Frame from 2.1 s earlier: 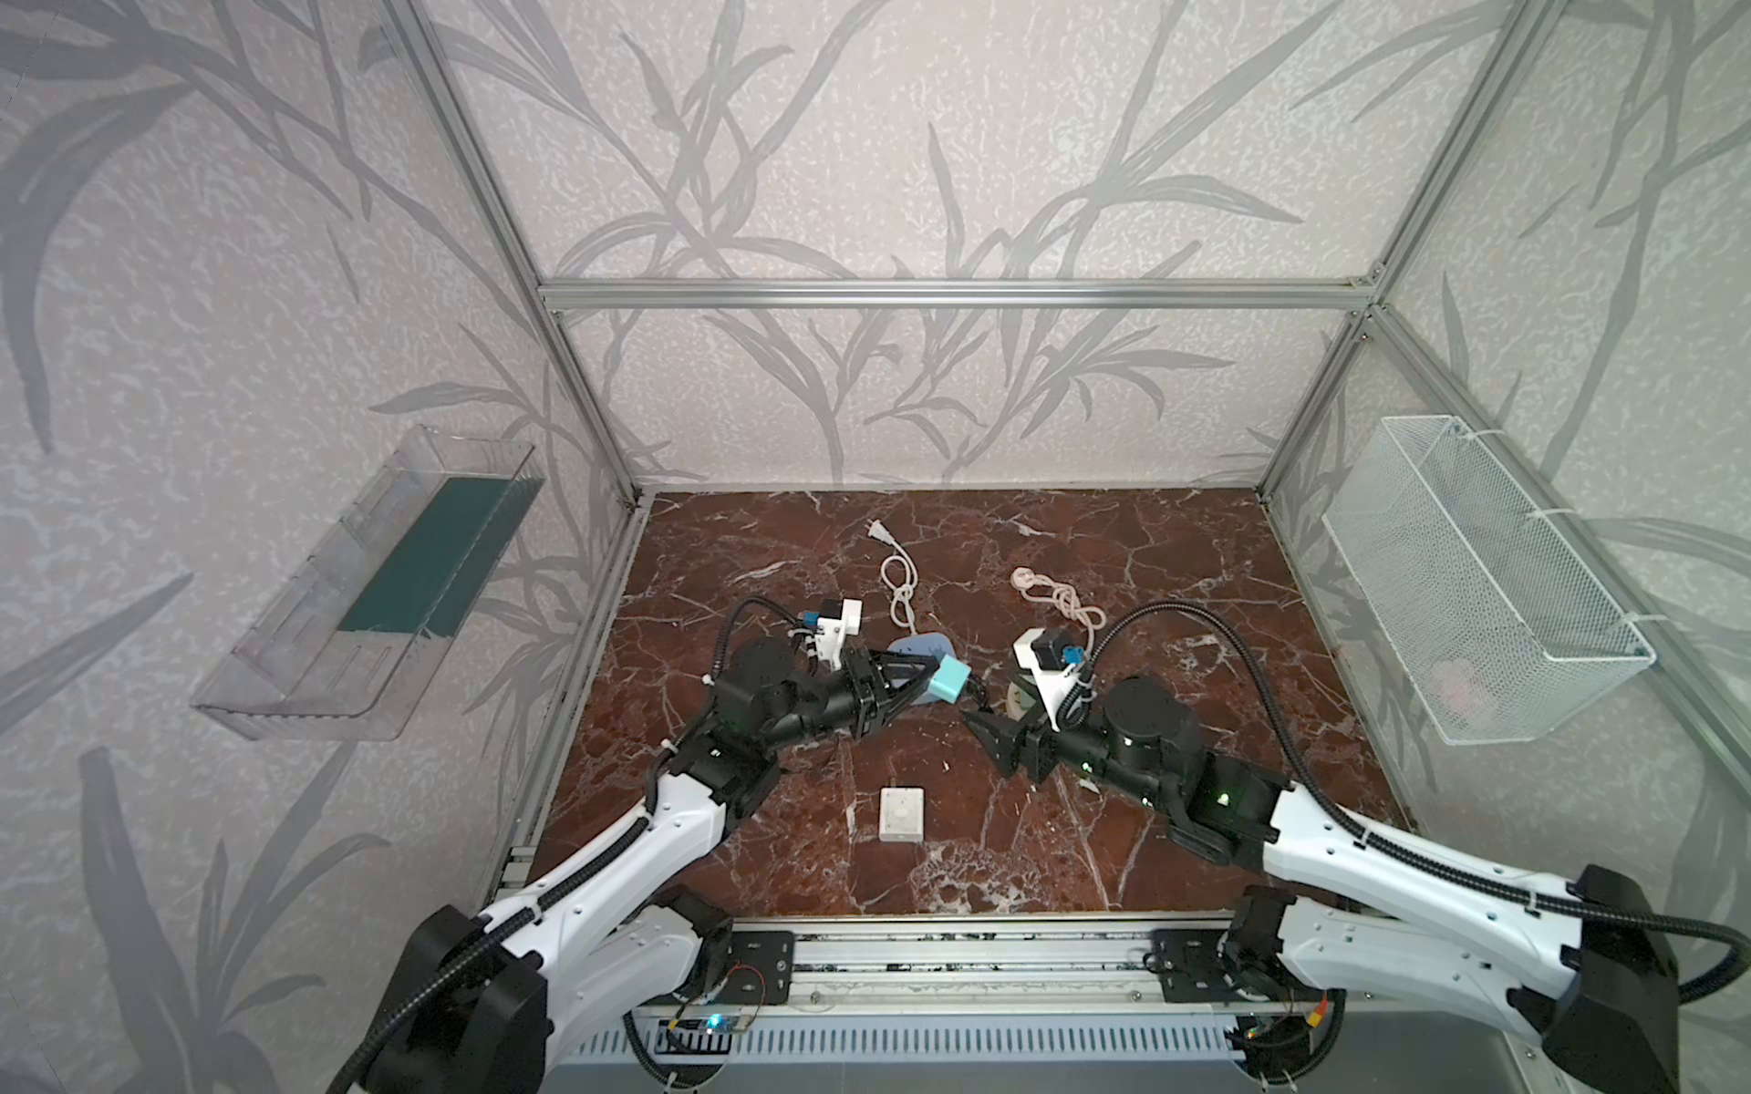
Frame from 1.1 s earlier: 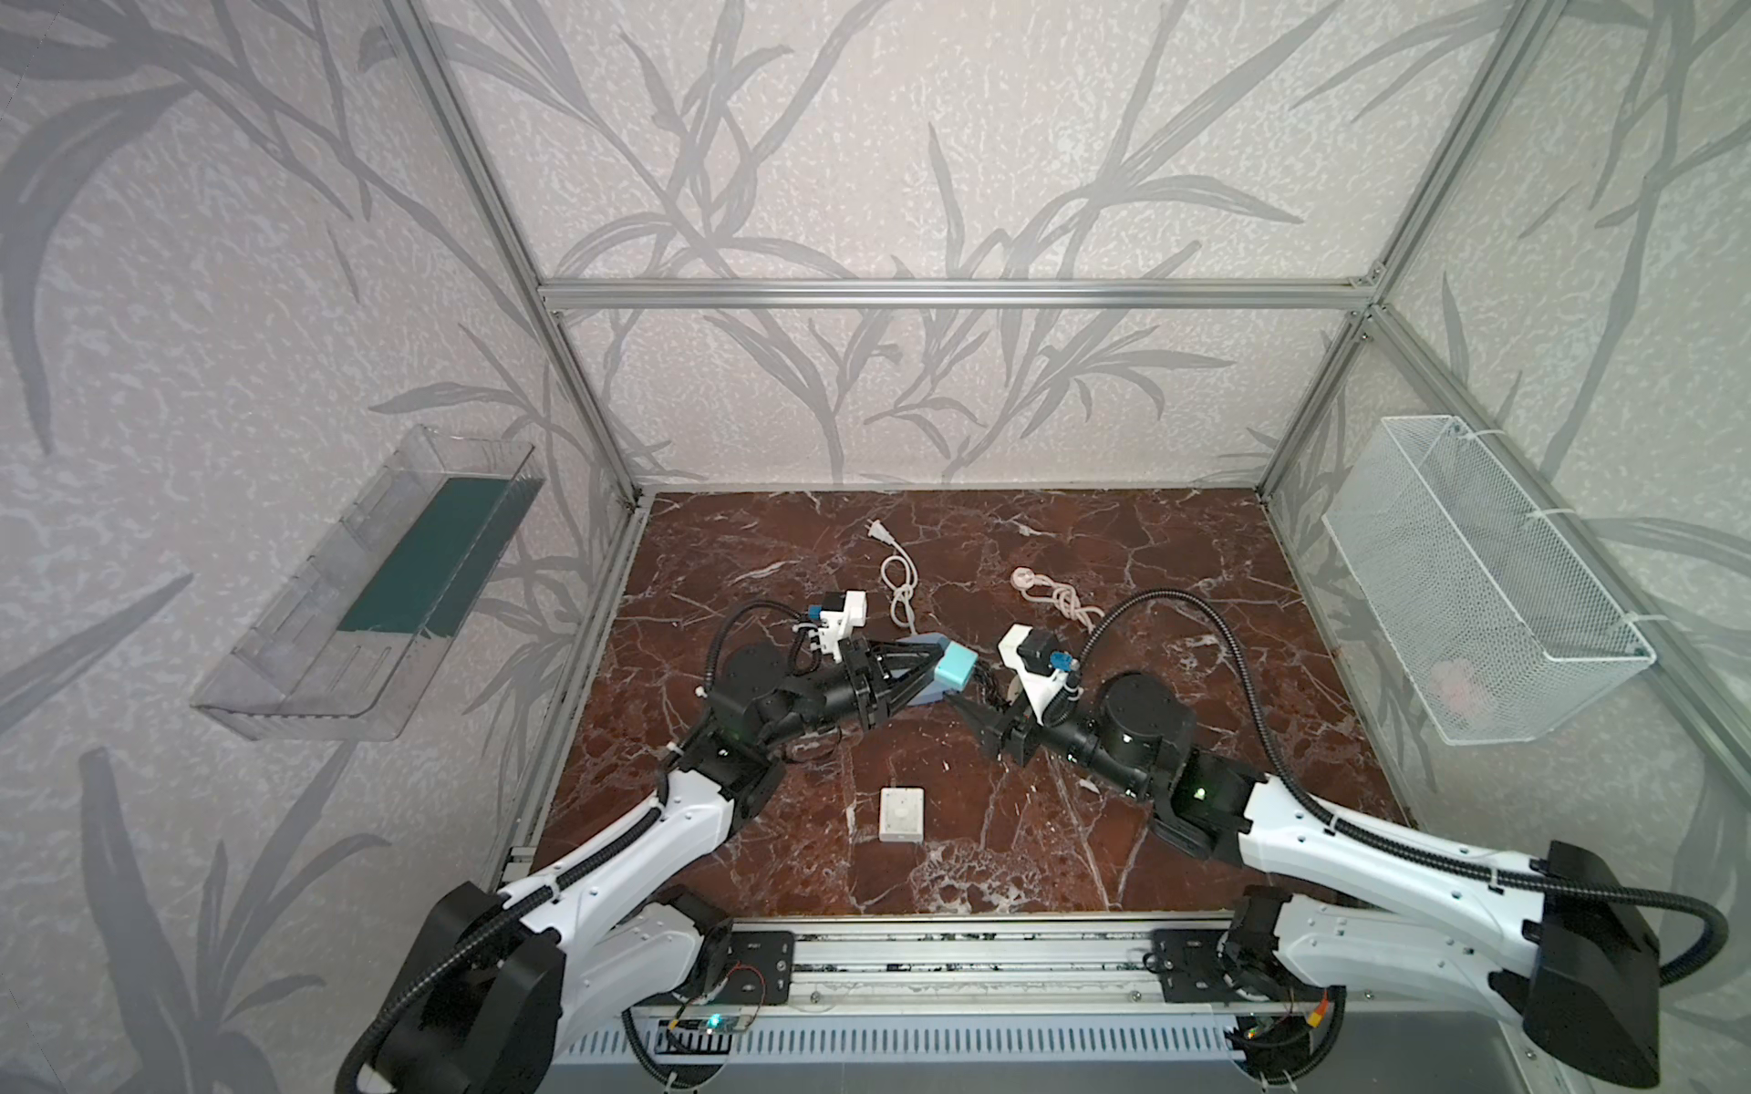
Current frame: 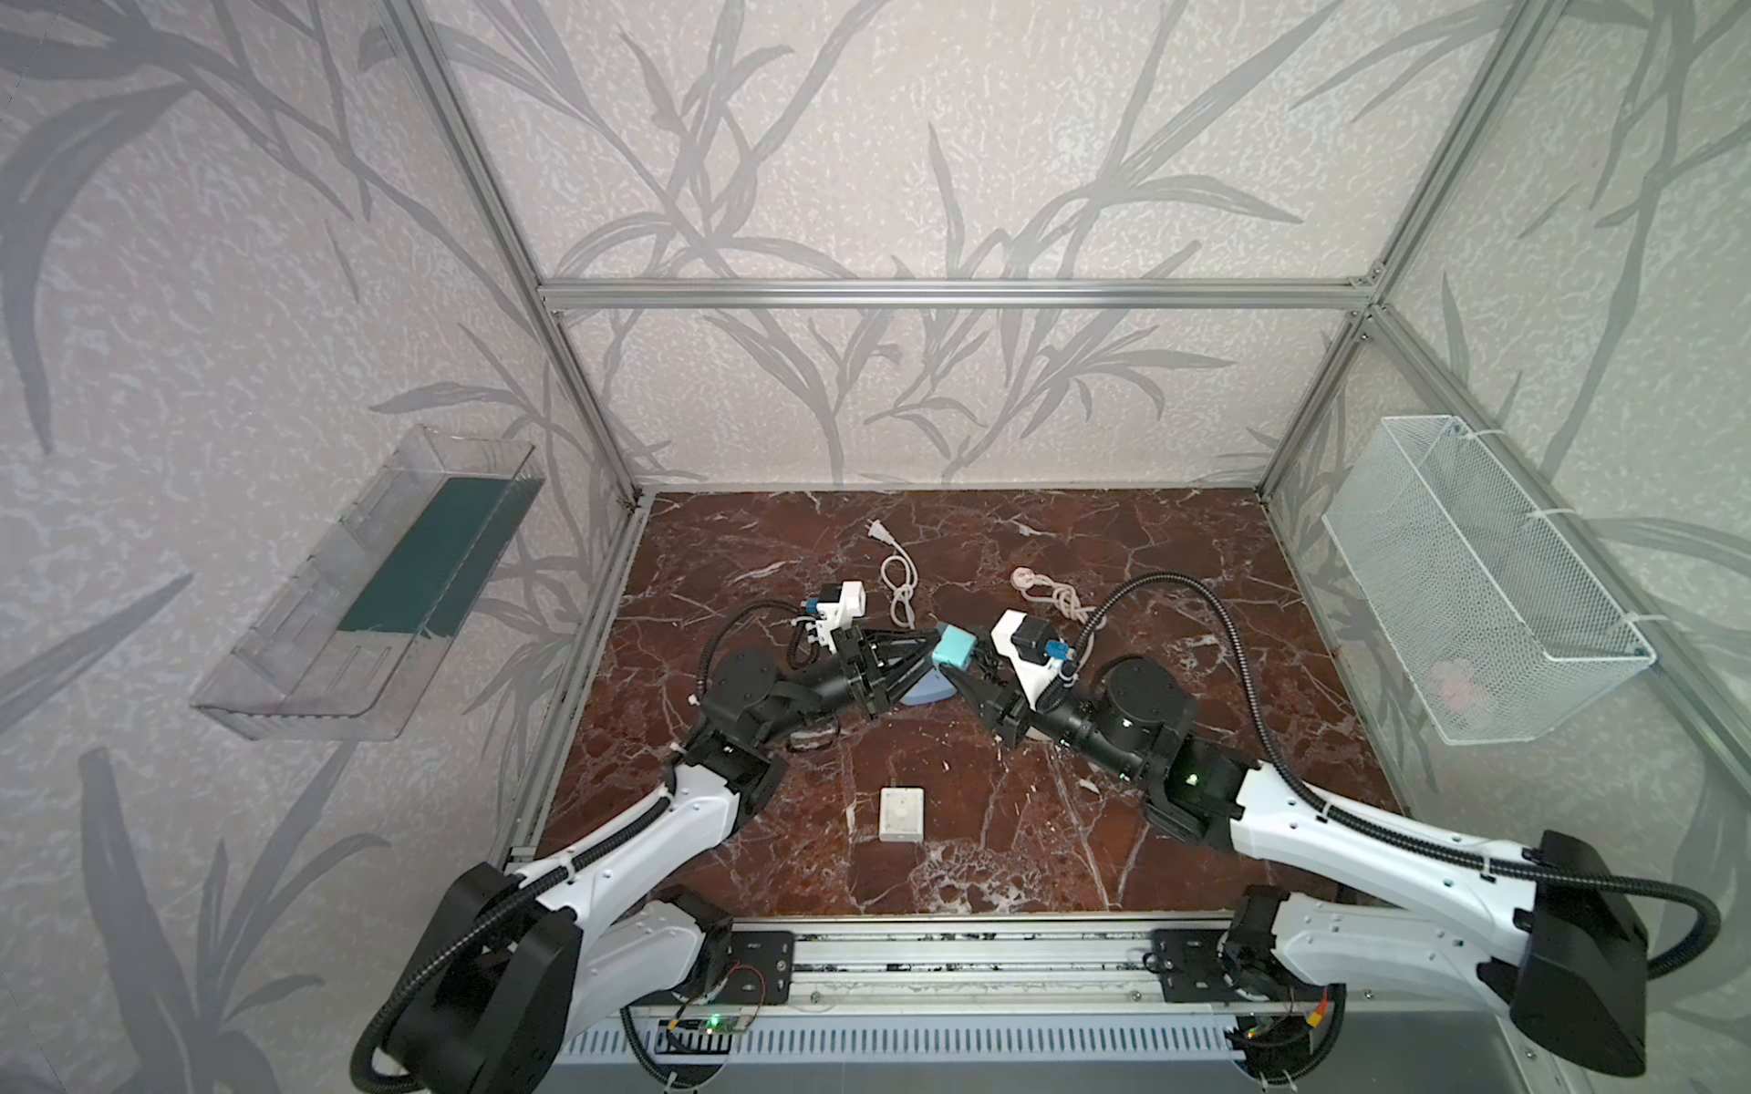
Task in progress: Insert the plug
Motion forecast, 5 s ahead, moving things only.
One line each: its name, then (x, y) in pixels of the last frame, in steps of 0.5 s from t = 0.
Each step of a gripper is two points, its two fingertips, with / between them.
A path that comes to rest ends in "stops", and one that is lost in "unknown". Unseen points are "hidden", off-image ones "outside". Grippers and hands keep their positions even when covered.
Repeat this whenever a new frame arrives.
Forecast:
teal plug adapter: (952, 648) (952, 645) (949, 645) (963, 610) (938, 601) (912, 598) (903, 611) (908, 632) (908, 637) stops
robot's left gripper: (941, 648)/(939, 640) (940, 649)/(938, 640) (938, 648)/(936, 636) (877, 655)/(899, 618) (817, 696)/(870, 668) (809, 720)/(862, 693) (810, 731)/(861, 704) stops
robot's right gripper: (939, 668)/(965, 633) (938, 667)/(963, 633) (940, 661)/(960, 634) (955, 619)/(977, 602) (926, 600)/(953, 592) (900, 595)/(927, 591) (908, 634)/(935, 629) (898, 623)/(925, 619) (896, 629)/(923, 625) stops

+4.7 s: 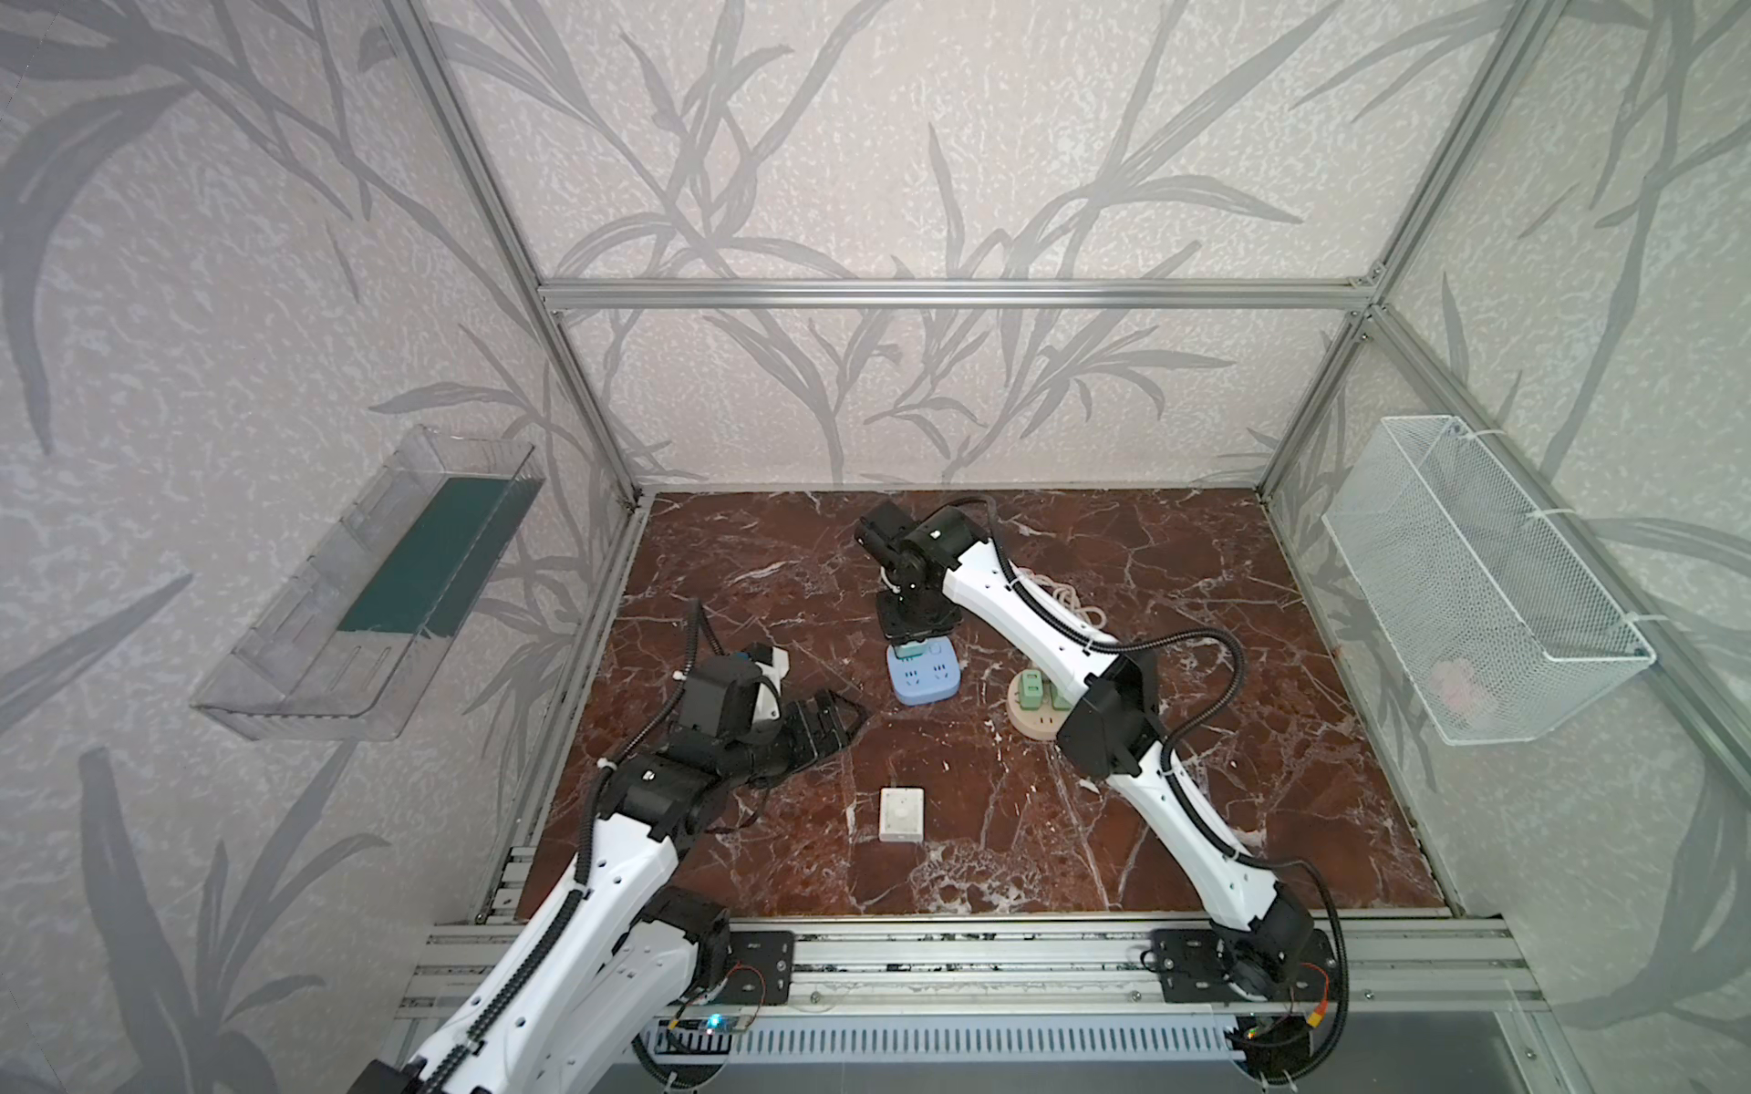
robot's right gripper: (895, 640)/(921, 634) (896, 644)/(921, 637) (894, 648)/(920, 641) (894, 647)/(920, 640) (894, 649)/(918, 641) (894, 650)/(919, 642) (893, 651)/(918, 643) (893, 647)/(918, 640) (892, 648)/(927, 638) (890, 650)/(938, 636) (922, 674)/(974, 653)

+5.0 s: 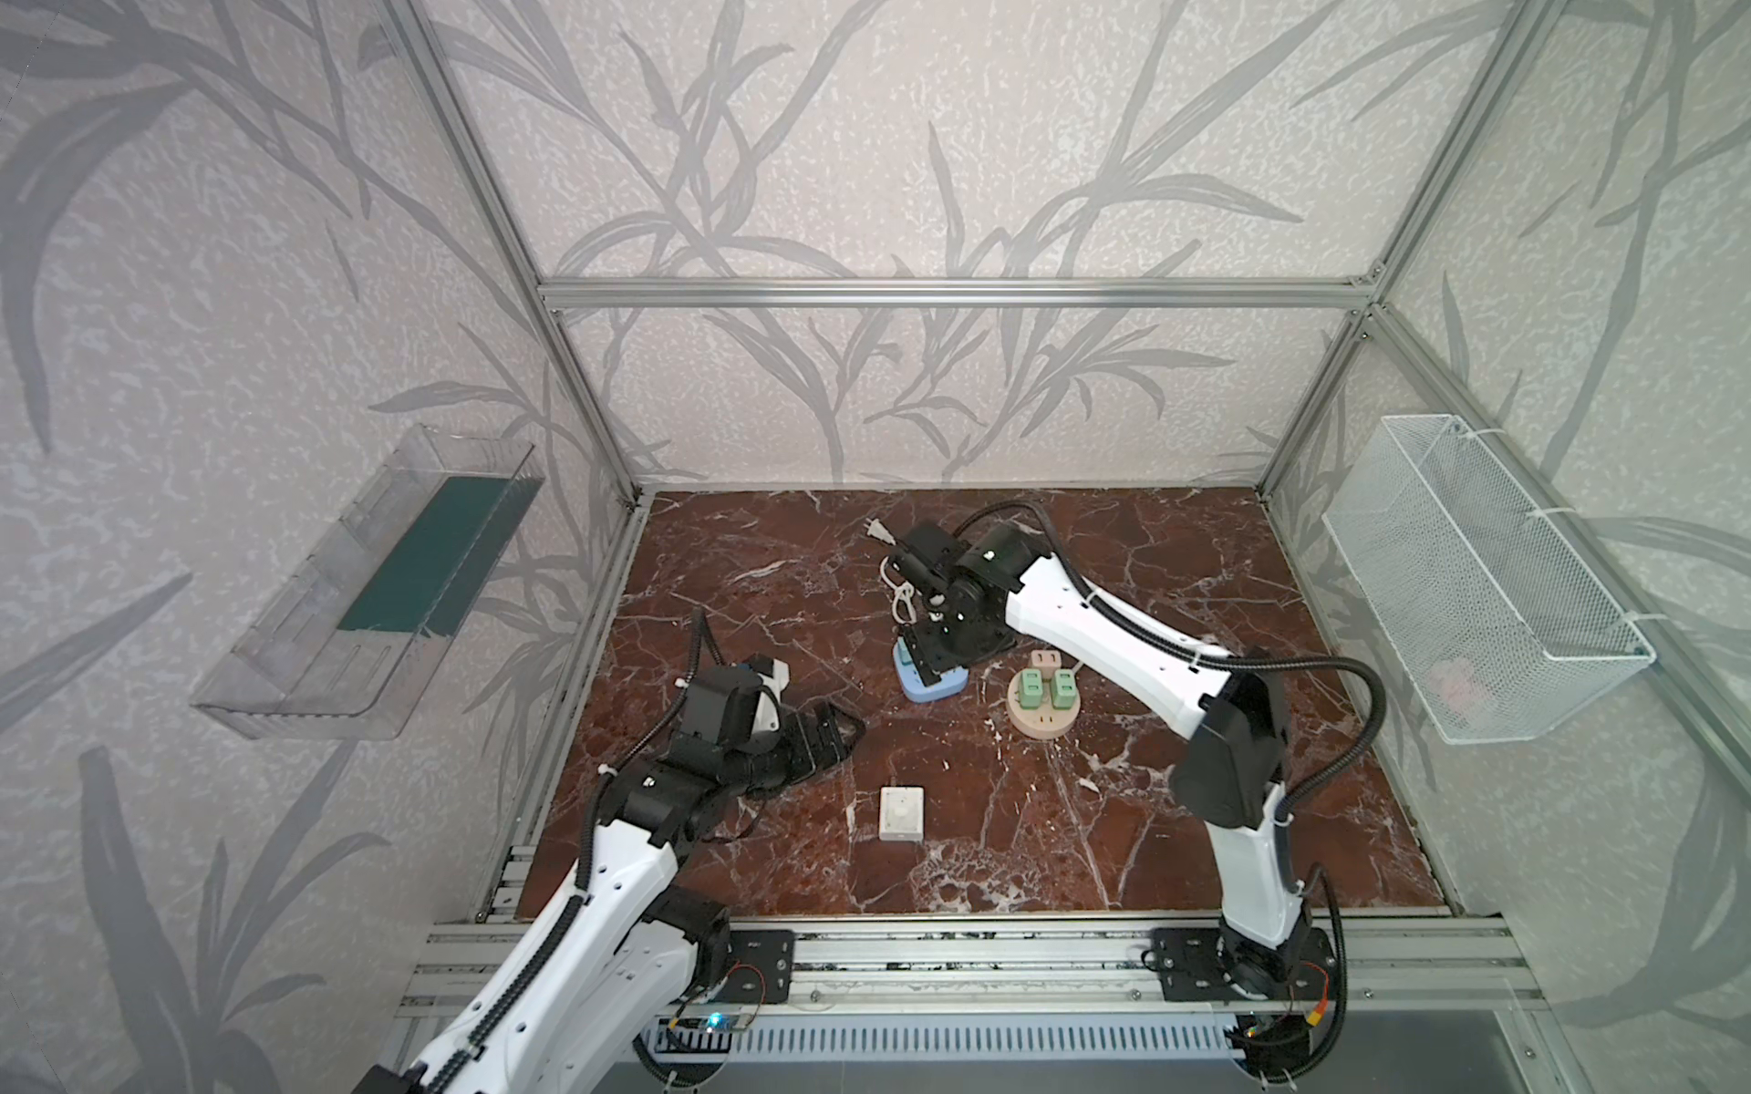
white plug adapter: (900, 812) (900, 812) (900, 812) (900, 812) (900, 812) (900, 812) (900, 812) (900, 810) (898, 796) (895, 782) (898, 770)
robot's left gripper: (812, 755)/(863, 729) (803, 764)/(853, 738) (805, 763)/(854, 736) (807, 764)/(854, 735) (806, 768)/(852, 739) (806, 772)/(852, 742) (806, 774)/(853, 744) (805, 776)/(852, 745) (803, 774)/(844, 748) (825, 764)/(859, 736) (847, 761)/(875, 735)
robot's right gripper: (922, 674)/(974, 653) (909, 808)/(967, 775) (895, 829)/(945, 791) (878, 817)/(931, 787) (878, 832)/(933, 811) (877, 837)/(930, 817) (879, 836)/(925, 819) (889, 831)/(930, 815) (928, 834)/(963, 815) (902, 812)/(932, 792) (884, 803)/(913, 783)

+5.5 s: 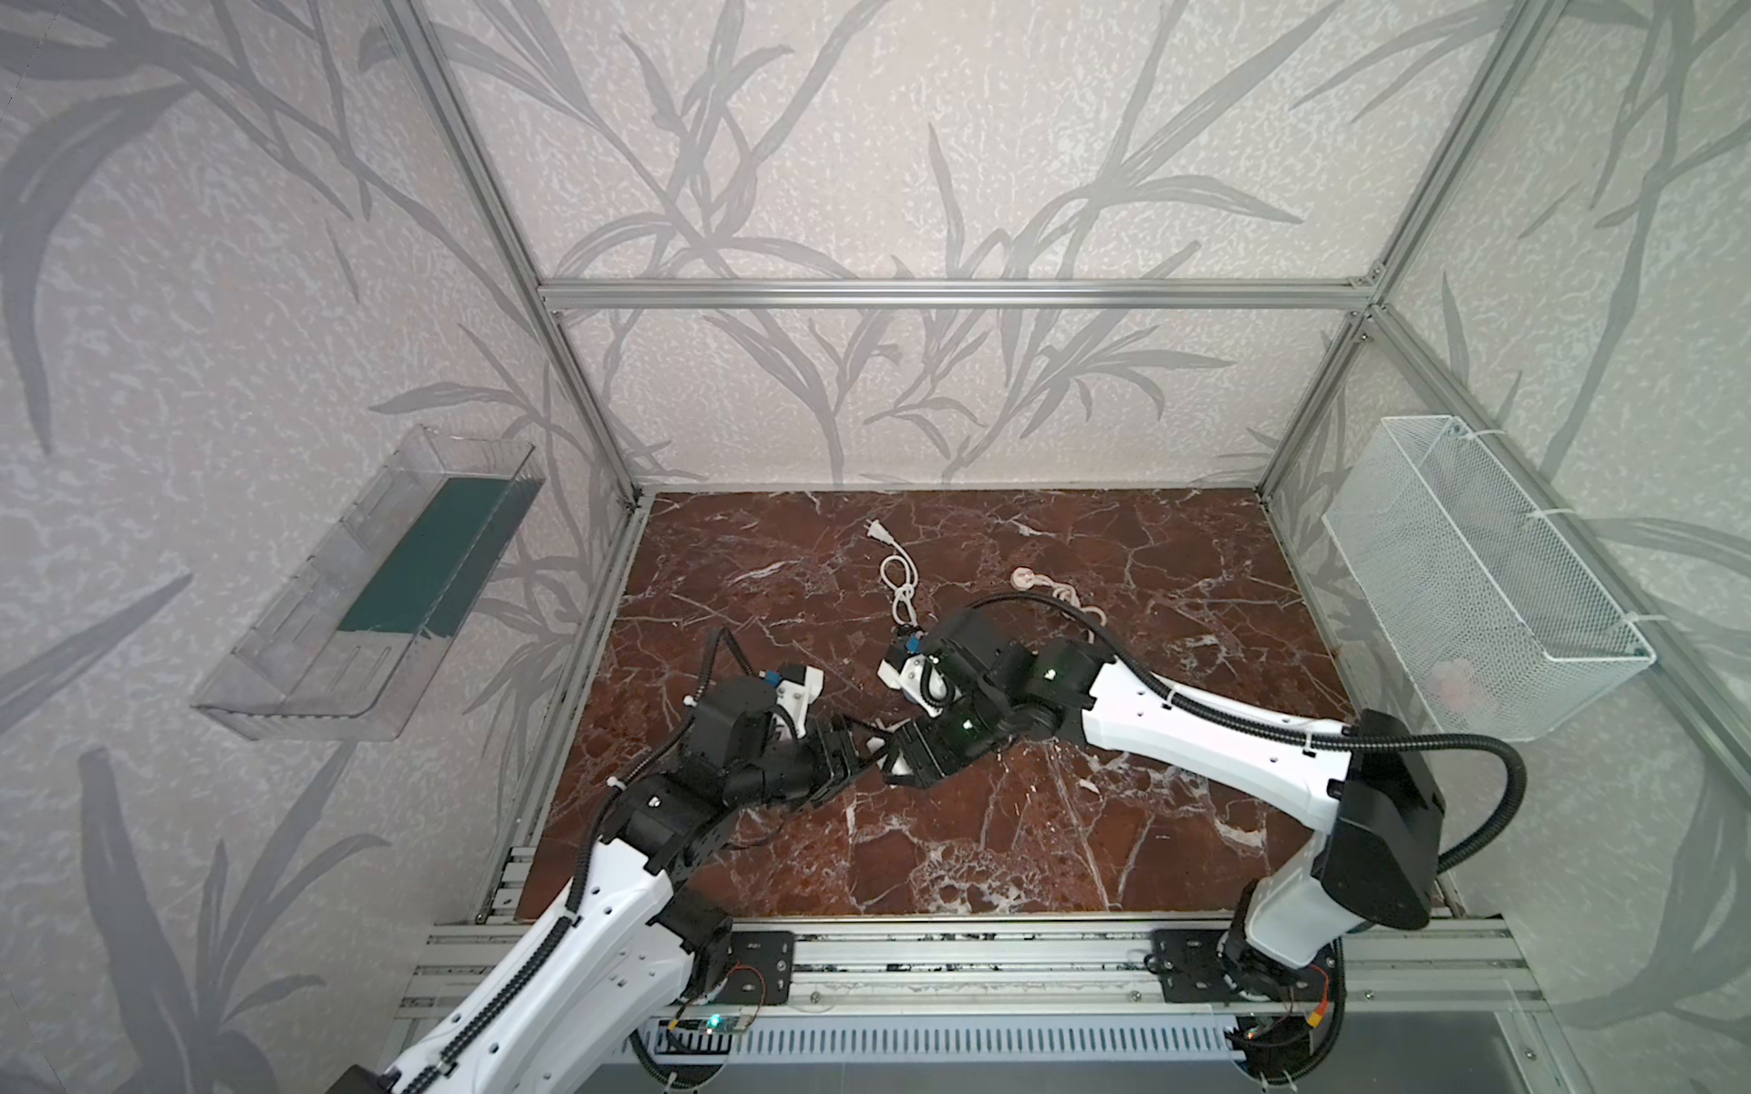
white plug adapter: (903, 758) (903, 756) (901, 753) (907, 741) (916, 721) (922, 713) (925, 710) (928, 707) (940, 692) (960, 660) (962, 639)
robot's left gripper: (872, 763)/(896, 743) (887, 751)/(902, 740) (891, 745)/(901, 737) (893, 738)/(904, 729) (905, 706)/(915, 694) (907, 707)/(917, 692) (912, 702)/(920, 688) (917, 698)/(924, 683) (921, 702)/(928, 685) (870, 693)/(888, 643) (836, 719)/(871, 682)
robot's right gripper: (884, 776)/(914, 760) (885, 779)/(915, 762) (883, 777)/(913, 760) (902, 761)/(939, 730) (951, 762)/(985, 718) (933, 737)/(968, 682) (922, 753)/(950, 698) (918, 731)/(943, 689) (935, 724)/(951, 694) (963, 686)/(979, 667) (959, 650)/(978, 637)

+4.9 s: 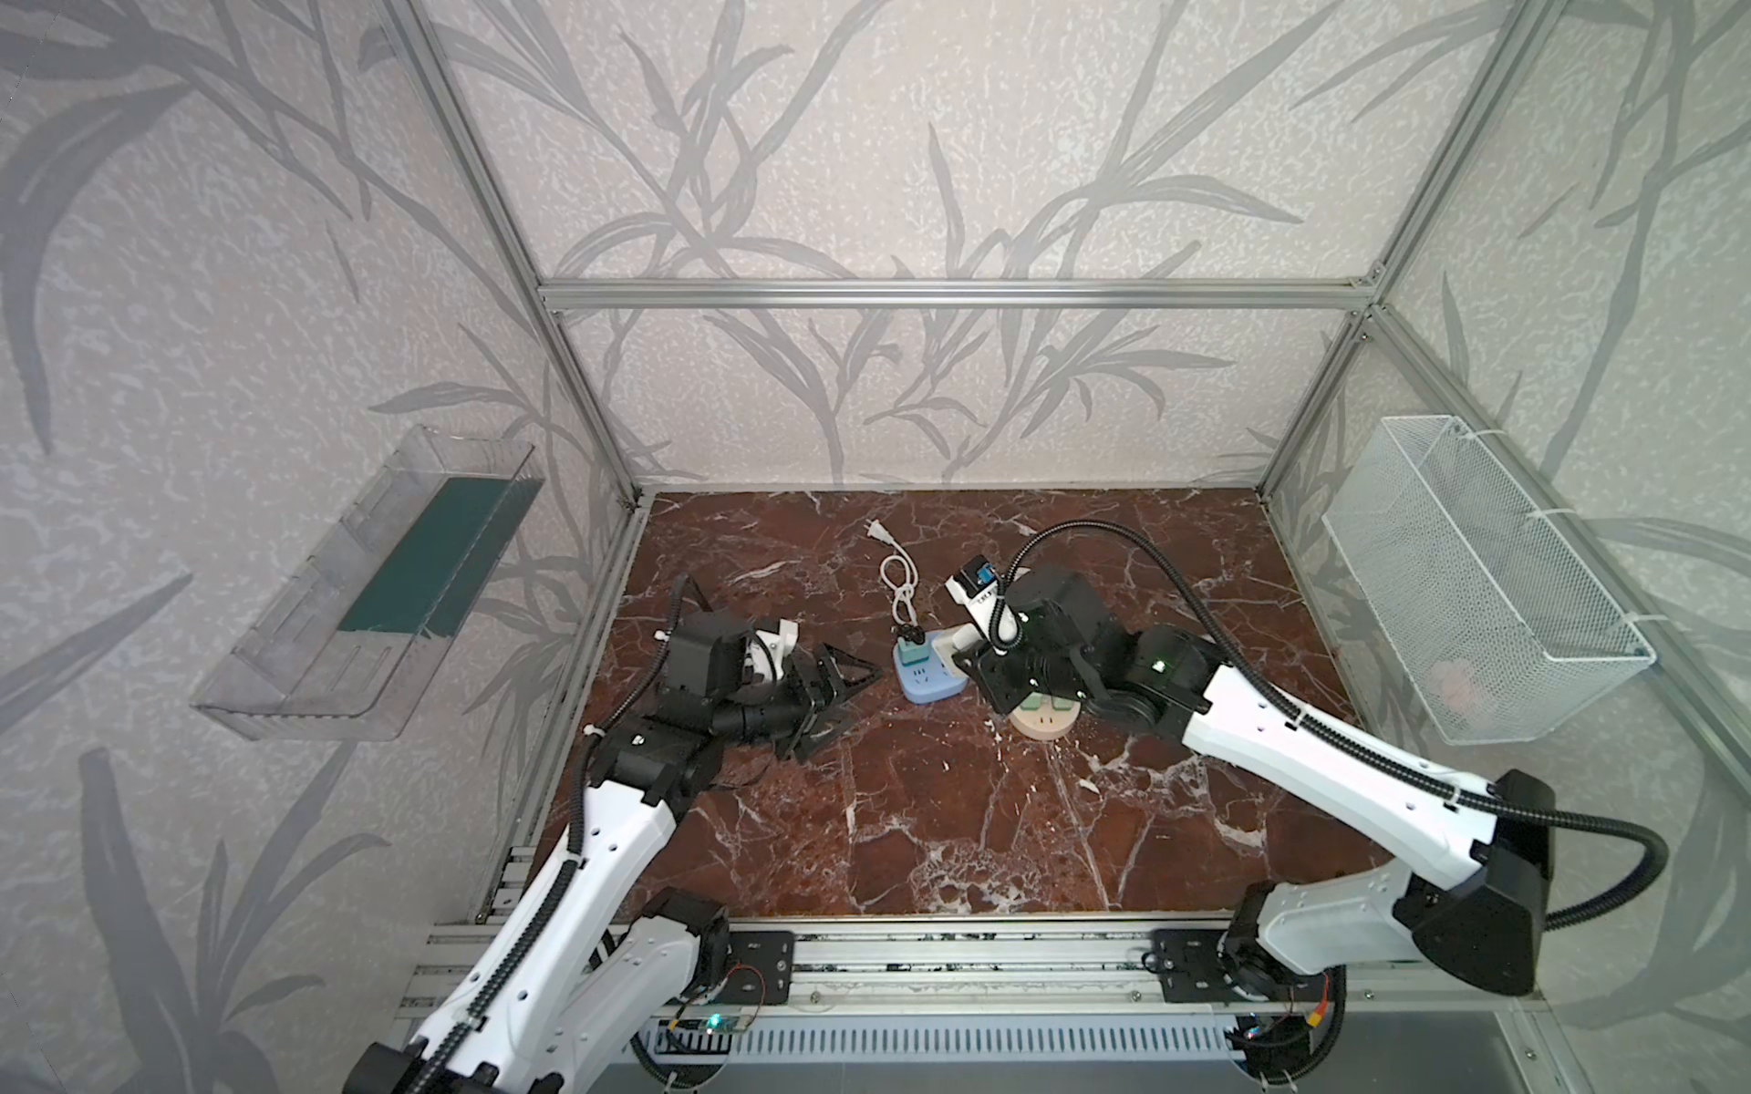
white plug adapter: (963, 645) (959, 620) (956, 605) (952, 612) (953, 629) (960, 647) (960, 659) (957, 662) (954, 663) stops
robot's left gripper: (852, 715)/(880, 672) (811, 722)/(868, 714) (829, 736)/(890, 748) (828, 746)/(888, 757) (834, 748)/(895, 755) stops
robot's right gripper: (957, 657)/(976, 642) (961, 615)/(982, 607) (957, 605)/(979, 600) (946, 606)/(968, 600) (945, 620)/(966, 614) (953, 637)/(974, 631) (948, 654)/(968, 648) (945, 653)/(965, 649) (942, 653)/(962, 649) (935, 652)/(955, 646) (927, 649)/(946, 642)

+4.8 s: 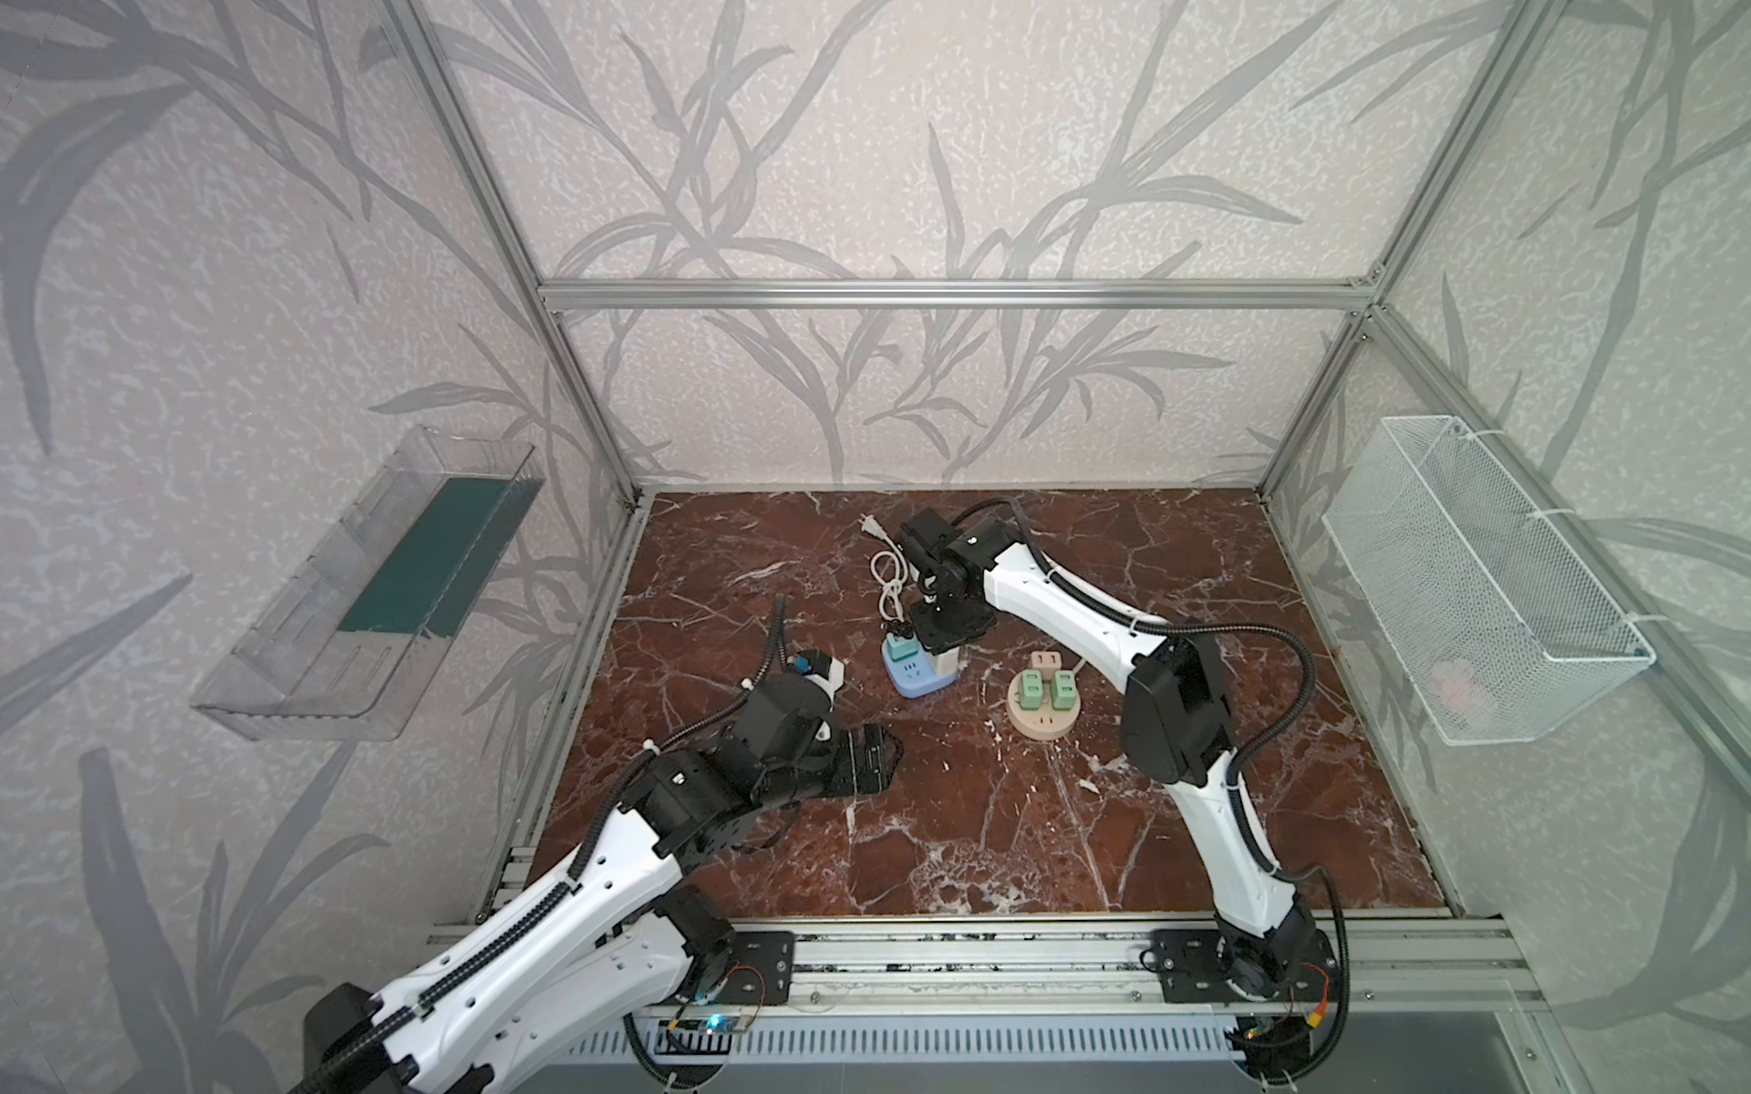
teal plug adapter: (903, 648) (897, 643) (899, 652) (908, 681) (925, 703) stops
white plug adapter: (947, 656) (941, 654) (945, 663) (954, 692) (968, 720) (968, 722) (968, 721) (963, 717) stops
blue power strip: (919, 662) (916, 659) (918, 668) (929, 698) (944, 722) stops
robot's left gripper: (840, 751)/(901, 747) (839, 751)/(900, 746) (837, 753)/(897, 747) (835, 753)/(895, 748) (836, 752)/(896, 747) (834, 753)/(894, 749) (833, 752)/(893, 747) (832, 750)/(892, 745) (824, 747)/(885, 742) (789, 668)/(863, 671) (651, 626)/(726, 607)
robot's right gripper: (928, 649)/(948, 642) (923, 651)/(942, 644) (925, 653)/(944, 646) (938, 689)/(959, 683) (953, 713)/(975, 709) (951, 721)/(973, 718) (947, 717)/(969, 713) (923, 725)/(973, 713) (940, 711)/(995, 696) (1007, 678)/(1080, 660) (1027, 693)/(1097, 671)

